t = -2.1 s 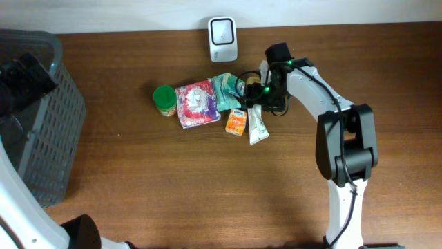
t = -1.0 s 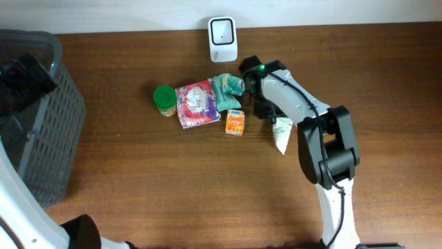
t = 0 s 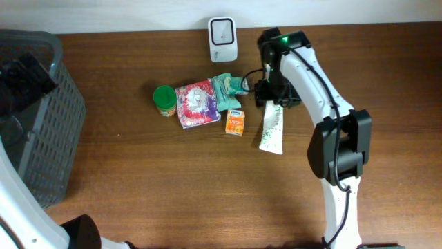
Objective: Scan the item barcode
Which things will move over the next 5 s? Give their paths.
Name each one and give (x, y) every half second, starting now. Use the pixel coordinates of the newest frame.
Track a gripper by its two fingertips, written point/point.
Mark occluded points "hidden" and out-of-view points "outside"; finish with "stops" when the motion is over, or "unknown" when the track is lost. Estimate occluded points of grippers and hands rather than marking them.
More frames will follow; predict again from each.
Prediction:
white tube with gold cap: (274, 120) (274, 120) (273, 121) (268, 122) (265, 123) (265, 119) (272, 121) (277, 124) (277, 125) (272, 121) (244, 89)
robot's right gripper: (260, 108)/(283, 106) (257, 113)/(275, 112) (280, 106)/(286, 105) (268, 116)/(270, 116) (243, 116)/(273, 113) (266, 115)/(267, 115) (274, 114)/(283, 120) (269, 102)/(301, 105) (261, 119)/(290, 119) (266, 111)/(269, 111) (224, 72)/(224, 72)

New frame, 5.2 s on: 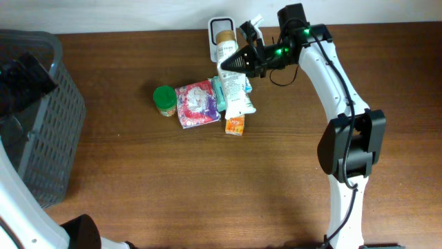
white tube with gold cap: (233, 77) (225, 80) (224, 80) (224, 80) (223, 80) (221, 81) (221, 81) (257, 94) (279, 109) (271, 120) (259, 88)
robot's right gripper: (221, 66)/(221, 66) (213, 69)/(213, 70) (211, 70)/(211, 70) (211, 70)/(211, 70) (209, 72)/(209, 72) (209, 72)/(209, 72) (209, 72)/(209, 72) (209, 73)/(209, 73) (288, 109)/(291, 109) (255, 110)/(286, 107) (264, 115)/(264, 115)

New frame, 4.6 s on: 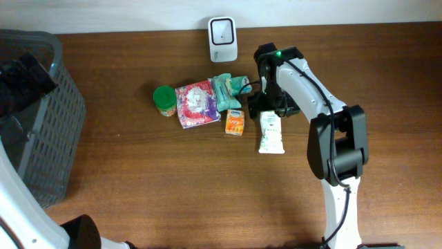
white tube with gold cap: (271, 120) (255, 76) (215, 37) (250, 37) (314, 49) (395, 86) (419, 106) stops
small teal tissue pack: (240, 85) (240, 85) (240, 85) (240, 85) (240, 85) (240, 85) (240, 85) (240, 85) (248, 91) (256, 96) (256, 96)
robot's right gripper: (253, 118)/(283, 115) (254, 78)/(254, 78) (214, 10)/(215, 11) (221, 32)/(222, 33) (322, 38)/(322, 38) (435, 77)/outside (237, 67)/(266, 64) (235, 72)/(250, 75) (243, 113)/(260, 113) (259, 72)/(271, 71) (259, 93)/(259, 93)

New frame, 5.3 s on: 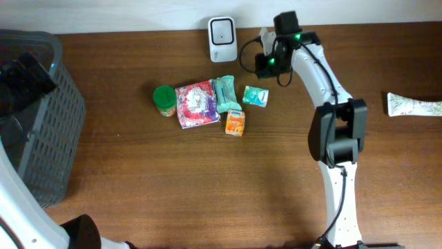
small teal tissue pack: (256, 96) (250, 105) (246, 105) (241, 77) (234, 62) (235, 51) (223, 14) hidden (391, 77) (403, 84) (403, 84)
robot's right gripper: (255, 73)/(255, 73) (255, 100)/(273, 101) (251, 107)/(251, 107) (243, 76)/(243, 76) (224, 57)/(224, 57) (236, 53)/(236, 53) (231, 13)/(231, 13) (234, 25)/(234, 25) (397, 74)/(397, 74) (325, 43)/(353, 59) (222, 93)/(246, 90)

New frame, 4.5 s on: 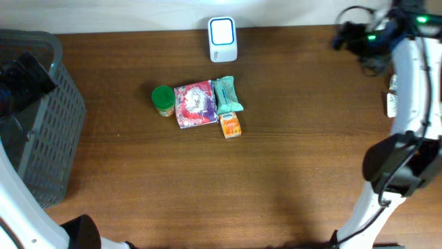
small orange tissue pack: (230, 125) (230, 125) (230, 125) hidden hidden (233, 135) (242, 139) (249, 129) (242, 108) (236, 87) (236, 82)
robot's right gripper: (325, 43)/(353, 59) (222, 93)/(246, 90) (220, 129)/(233, 124) (217, 129)/(228, 124) (220, 133)/(229, 128) (232, 123)/(232, 123) (269, 123)/(281, 128) (252, 121)/(279, 117) (249, 139)/(255, 138) (228, 87)/(228, 87) (243, 80)/(243, 80)

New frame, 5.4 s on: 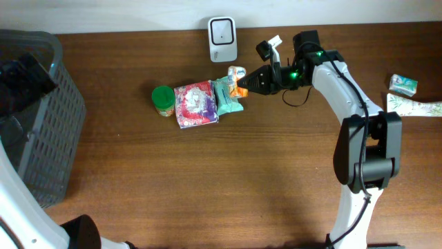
small orange tissue pack: (238, 82) (261, 89) (276, 93) hidden hidden (383, 77) stops
mint green wipes packet: (227, 95) (227, 95) (227, 95) (227, 95) (227, 95) (227, 95) (227, 96) (244, 105) (277, 122) (278, 122) (244, 120)
robot's right gripper: (237, 83)/(237, 83) (237, 85)/(237, 85) (264, 40)/(264, 40) (225, 25)/(226, 25) (390, 68)/(394, 69) (297, 51)/(322, 62) (229, 71)/(255, 71) (230, 98)/(230, 98) (260, 114)/(285, 108) (263, 126)/(279, 117) (240, 112)/(240, 112)

